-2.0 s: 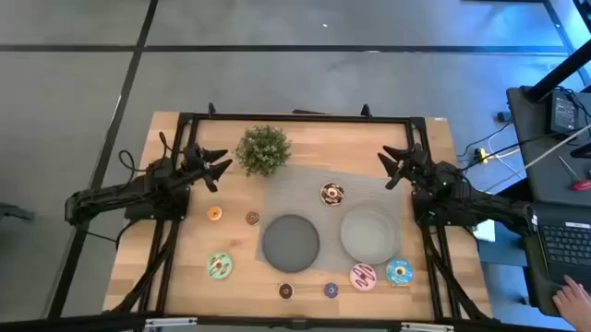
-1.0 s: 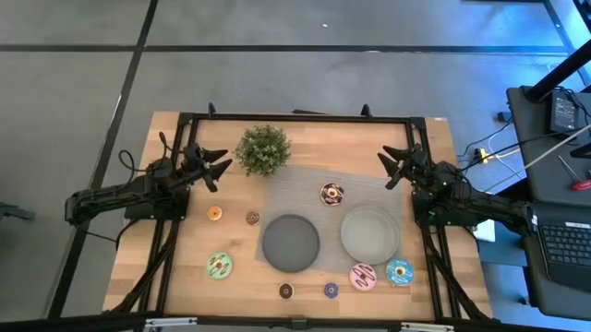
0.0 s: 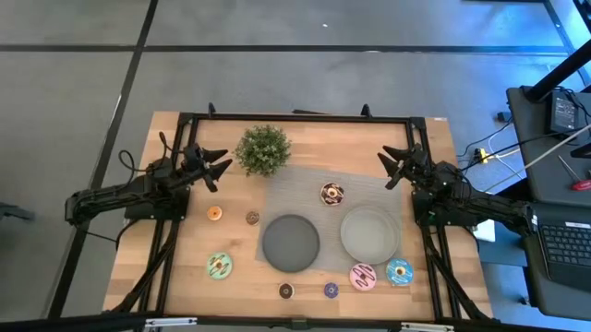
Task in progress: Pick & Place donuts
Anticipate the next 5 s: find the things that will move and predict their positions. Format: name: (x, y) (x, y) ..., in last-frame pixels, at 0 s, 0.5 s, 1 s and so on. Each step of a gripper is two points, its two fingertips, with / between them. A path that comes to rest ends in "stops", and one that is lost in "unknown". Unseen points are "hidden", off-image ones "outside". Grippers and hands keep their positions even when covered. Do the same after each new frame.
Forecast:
light gray plate: (370, 234) (370, 234) (370, 234) (370, 234) (370, 234) (370, 234) (370, 234) (370, 232) (369, 228) (368, 222) (367, 217)
chocolate-striped donut: (332, 194) (332, 194) (332, 194) (332, 194) (332, 194) (332, 194) (332, 193) (330, 192) (328, 191) (325, 188) (322, 184)
pink donut: (363, 277) (363, 277) (363, 277) (363, 277) (363, 277) (363, 277) (363, 276) (364, 273) (364, 270) (366, 264) (368, 258)
blue sprinkled donut: (399, 272) (399, 272) (399, 272) (399, 272) (399, 272) (399, 272) (399, 271) (399, 268) (399, 262) (400, 254) (401, 246)
robot's right gripper: (378, 153)/(383, 147) (378, 153)/(383, 147) (376, 156)/(379, 152) (374, 161)/(376, 157) (376, 153)/(381, 141) (357, 170)/(369, 161) (364, 193)/(379, 186) (366, 196)/(380, 189) (359, 183)/(373, 176) (341, 171)/(352, 161) (313, 197)/(317, 182)

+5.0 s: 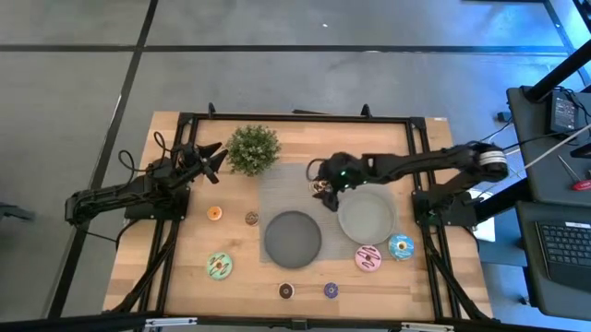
dark gray plate: (293, 240) (293, 240) (293, 240) (298, 242) (290, 229) (289, 225) stops
robot's right gripper: (313, 197)/(317, 182) (300, 218)/(302, 207) (303, 218)/(304, 212) (304, 216)/(304, 216) (294, 205)/(294, 205) (298, 195)/(298, 195) (295, 198)/(296, 196) (297, 187)/(299, 181) (328, 174)/(330, 170) (327, 176)/(330, 171) (321, 185)/(328, 175)

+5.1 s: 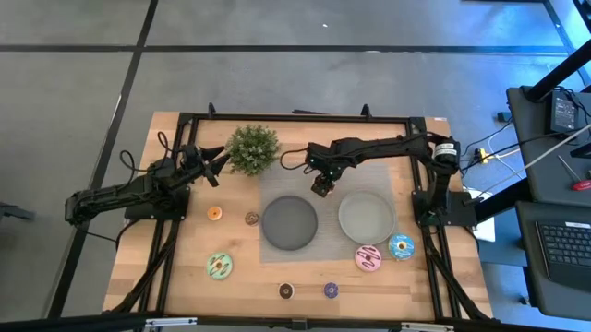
chocolate-striped donut: (323, 184) (324, 184) (334, 186) (351, 191) (357, 197) (362, 204) (366, 207) stops
robot's left gripper: (225, 148)/(230, 155) (225, 148)/(230, 155) (225, 148)/(230, 155) (225, 148)/(230, 154) (224, 147)/(229, 154) (224, 147)/(229, 153) (224, 146)/(229, 153) (224, 148)/(228, 157) (193, 173)/(202, 180) (203, 197)/(213, 202) (205, 205)/(215, 211)
robot's right gripper: (322, 185)/(328, 175) (326, 183)/(332, 175) (330, 182)/(332, 178) (356, 193)/(358, 190) (369, 208)/(371, 205) (371, 206)/(374, 203) (367, 204)/(375, 197) (369, 194)/(378, 187) (363, 188)/(372, 182) (359, 182)/(367, 176) (358, 183)/(367, 176)

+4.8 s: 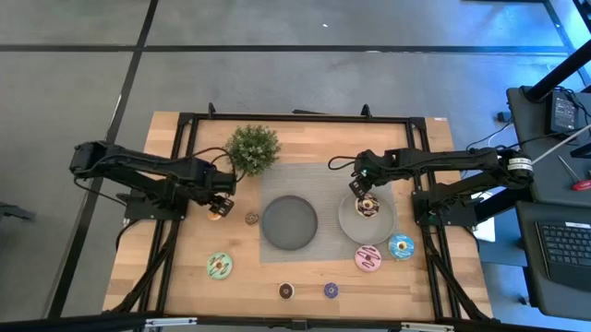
small orange donut: (214, 213) (214, 213) (214, 214) (225, 212) (236, 209) (256, 211) (284, 216) (291, 212) stops
robot's left gripper: (206, 203)/(216, 209) (204, 206)/(214, 212) (204, 208)/(214, 215) (208, 210)/(214, 215) (218, 208)/(222, 211) (269, 207)/(270, 210) (285, 214)/(287, 217) (287, 207)/(289, 210) (285, 204)/(287, 210) (284, 199)/(289, 207) (301, 186)/(304, 195)
robot's right gripper: (359, 183)/(367, 176) (358, 183)/(367, 177) (359, 183)/(367, 176) (359, 183)/(367, 176) (359, 183)/(367, 176) (355, 183)/(363, 176) (355, 184)/(362, 176) (354, 189)/(361, 182) (354, 192)/(360, 185) (355, 195)/(362, 189) (377, 222)/(383, 215)

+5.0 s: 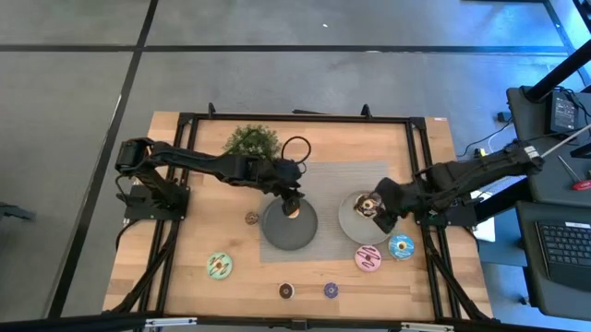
blue sprinkled donut: (401, 246) hidden hidden hidden hidden hidden hidden hidden hidden hidden (372, 230)
robot's right gripper: (377, 222)/(383, 215) (398, 248)/(409, 242) (405, 244)/(417, 239) (404, 245)/(415, 241) (405, 244)/(416, 240) (402, 246)/(413, 241) (404, 244)/(413, 241) (403, 248)/(412, 245) (408, 247)/(410, 246) (397, 240)/(399, 239) (375, 224)/(376, 223)

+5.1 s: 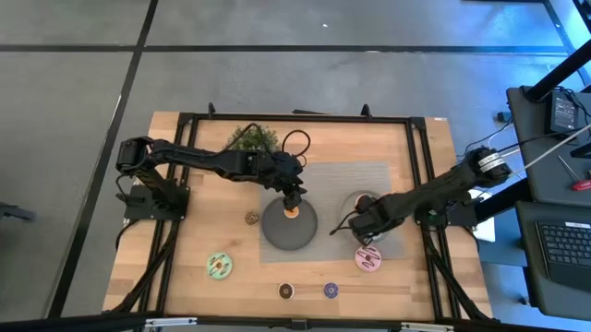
robot's right gripper: (374, 226)/(375, 224) (372, 231)/(374, 230) (372, 232)/(378, 226) (371, 230)/(377, 224) (371, 231)/(380, 223) (370, 229)/(382, 219) (358, 247)/(364, 234) (363, 258)/(377, 252) (370, 258)/(383, 255) (370, 261)/(382, 258) (374, 262)/(379, 260)

